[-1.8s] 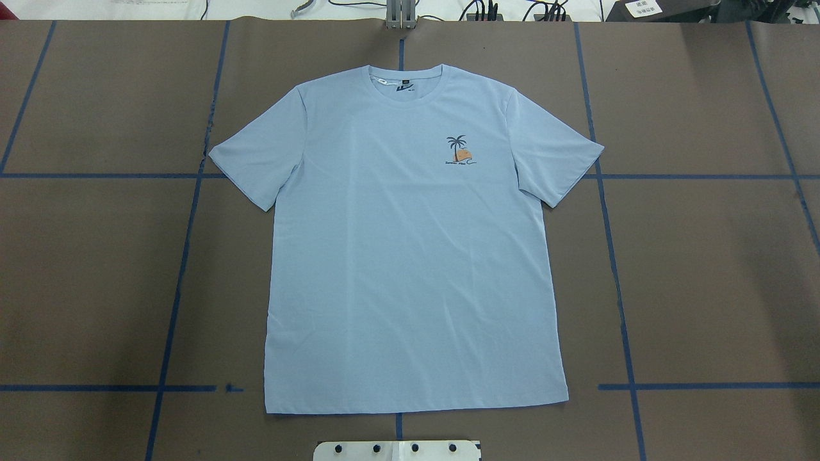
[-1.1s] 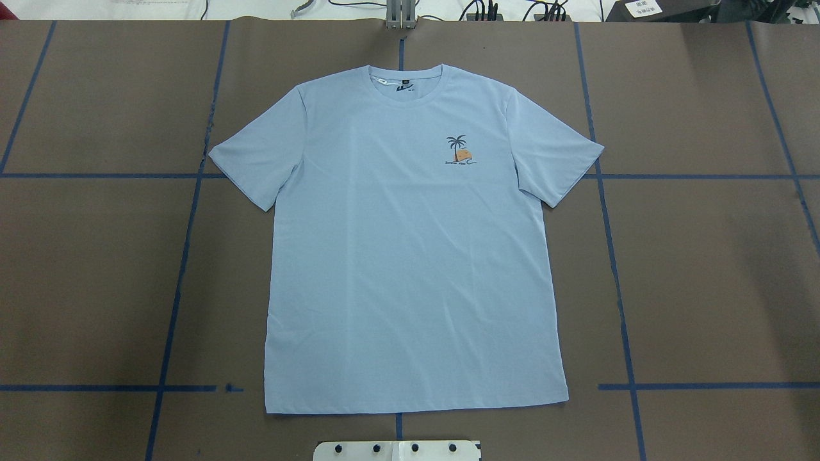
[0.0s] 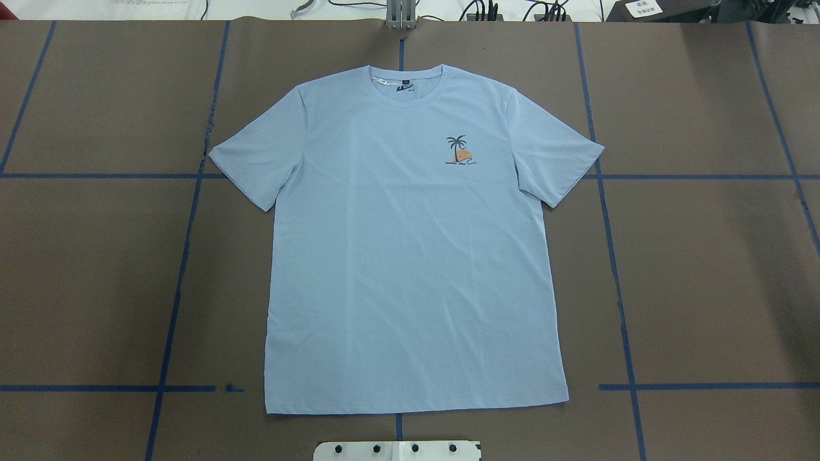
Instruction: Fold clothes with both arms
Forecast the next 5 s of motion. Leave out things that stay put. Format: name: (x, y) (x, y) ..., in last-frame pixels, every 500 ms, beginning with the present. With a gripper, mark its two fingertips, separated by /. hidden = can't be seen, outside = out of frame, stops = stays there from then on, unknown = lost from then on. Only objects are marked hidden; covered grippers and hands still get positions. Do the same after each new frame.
robot's right gripper: outside (815, 90)/outside (656, 85)/(699, 89) (588, 121)/(624, 124) (583, 139)/(614, 141) (585, 144)/(610, 146) (587, 145)/(604, 146) (584, 138)/(585, 138) (532, 117)/(533, 117) (476, 135)/(477, 135) (450, 142)/(463, 143)

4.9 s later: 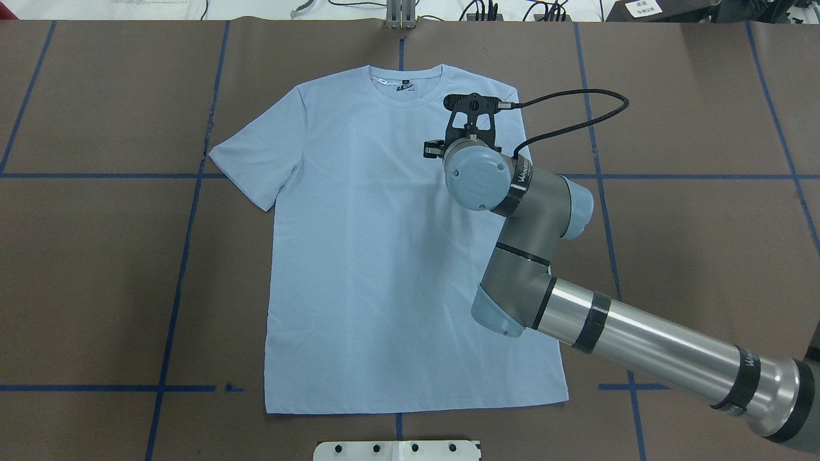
robot's left gripper: outside outside (34, 56)/(78, 75) (148, 106)/(176, 109) (197, 132)/(221, 131) (205, 138)/(227, 138) (214, 146)/(230, 146) (223, 146)/(226, 146) (256, 137)/(256, 137) (310, 140)/(310, 140) (333, 147)/(334, 147)
robot's right gripper: (454, 144)/(465, 145) (445, 107)/(485, 111) (527, 43)/(576, 43) (666, 27)/(712, 20) (688, 34)/(733, 25) stops

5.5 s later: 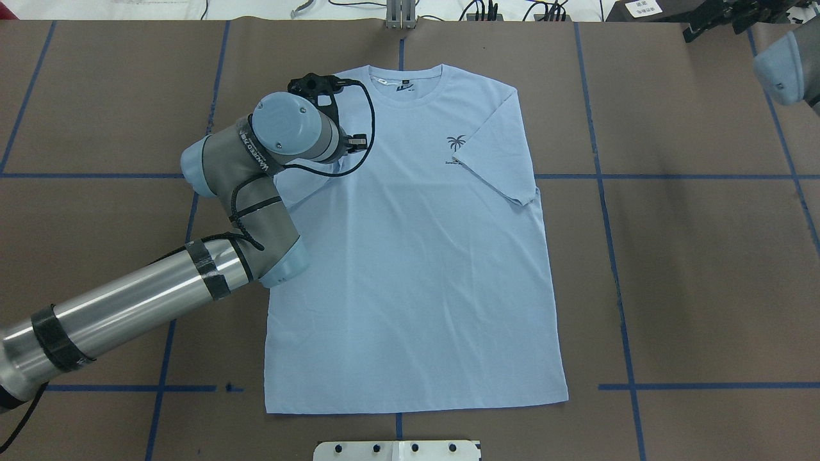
robot's left gripper: (344, 150)/(345, 150) (339, 149)/(358, 148) (311, 149)/(356, 153) (281, 179)/(329, 183) (262, 272)/(311, 269) (269, 363)/(302, 355) (266, 410)/(298, 402) (266, 414)/(293, 407) (267, 414)/(293, 407) (271, 414)/(291, 409) (281, 410)/(281, 410)
robot's right gripper: (687, 38)/(733, 29) (681, 42)/(726, 34) (638, 68)/(682, 66) (575, 171)/(622, 180) (545, 286)/(591, 303) (535, 327)/(578, 346) stops

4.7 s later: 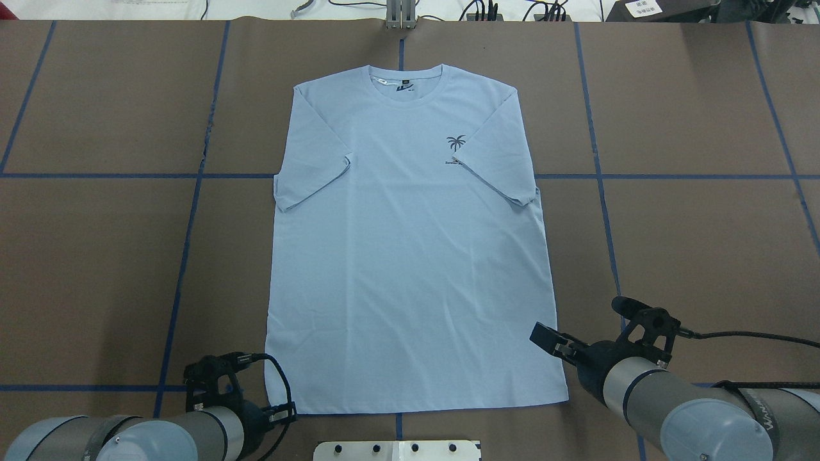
light blue t-shirt: (410, 245) (410, 245) (410, 245) (410, 245) (410, 245) (410, 245) (410, 245) (410, 245) (413, 244) (411, 232) (410, 220)
robot's left gripper: (274, 413)/(287, 409) (281, 408)/(282, 408) (285, 406)/(286, 405) (293, 406)/(294, 406) (294, 406)/(295, 406) (294, 406)/(294, 406) (294, 406)/(294, 406) (294, 406)/(294, 406) (298, 409)/(298, 409) (266, 421)/(266, 421) (252, 317)/(253, 317)
robot's right gripper: (537, 328)/(581, 347) (538, 333)/(579, 353) (549, 354)/(584, 372) (547, 376)/(583, 393) (551, 385)/(583, 399) (552, 389)/(579, 401) (551, 391)/(577, 402) (562, 392)/(563, 393) (564, 387)/(565, 387) (599, 394)/(600, 394) (582, 319)/(583, 319)

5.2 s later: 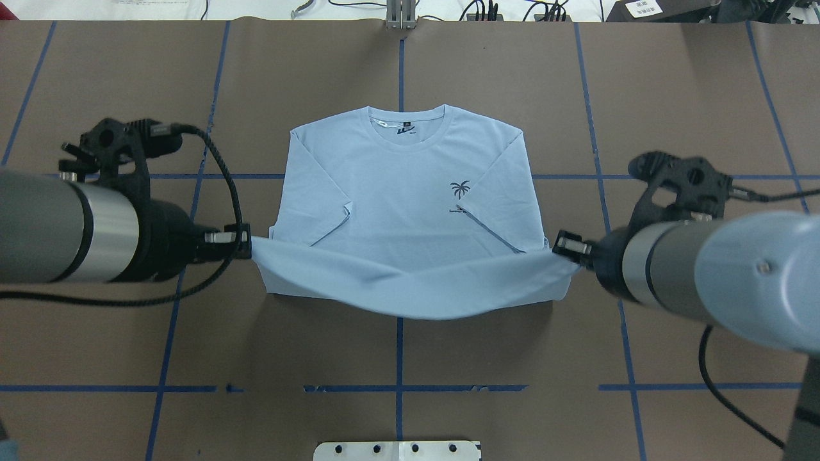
light blue t-shirt: (410, 215) (409, 205) (409, 196) stops
robot's left gripper: (247, 252)/(248, 252) (251, 166)/(251, 166) (279, 136)/(280, 136) (290, 126)/(291, 126) (290, 129)/(291, 129) (282, 131)/(294, 130) (248, 161)/(290, 163) (257, 237)/(301, 236) (260, 260)/(288, 257) (262, 264)/(286, 261) (268, 269)/(288, 266)
robot's right gripper: (580, 258)/(581, 259) (581, 153)/(583, 153) (543, 121)/(544, 121) (527, 119)/(528, 119) (527, 128)/(528, 128) (517, 124)/(537, 131) (505, 116)/(550, 125) (506, 116)/(551, 125) stops

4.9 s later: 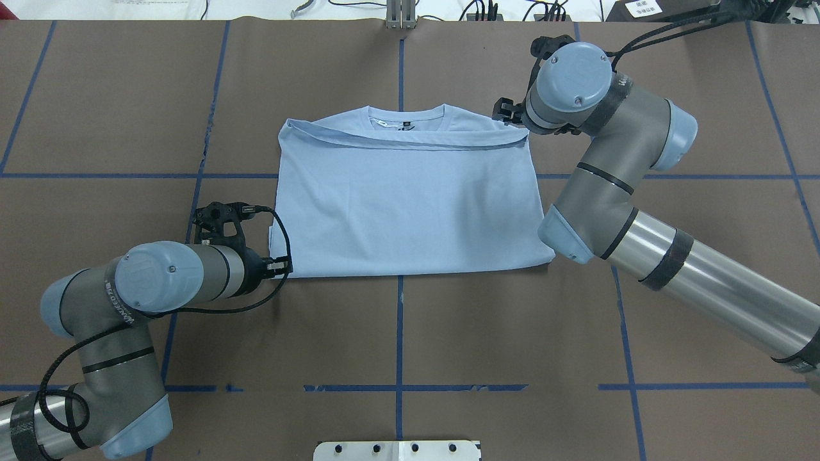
light blue t-shirt: (407, 196) (407, 196) (407, 196) (407, 195) (393, 189) (351, 170) (324, 154) (317, 150) stops
robot's left gripper: (267, 269)/(287, 266) (268, 270)/(287, 267) (270, 270)/(284, 268) (276, 268)/(276, 268) (248, 225)/(249, 225) (198, 134)/(199, 134) (199, 79)/(200, 79) (179, 67)/(205, 74) (171, 66)/(214, 78) stops
robot's right gripper: (509, 121)/(554, 129) (509, 121)/(554, 129) (508, 121)/(554, 129) (507, 121)/(553, 129) (507, 121)/(552, 129) (504, 119)/(550, 128) (500, 115)/(546, 124) (469, 124)/(513, 138) (428, 145)/(457, 159) (413, 168)/(439, 180) (414, 173)/(435, 182)

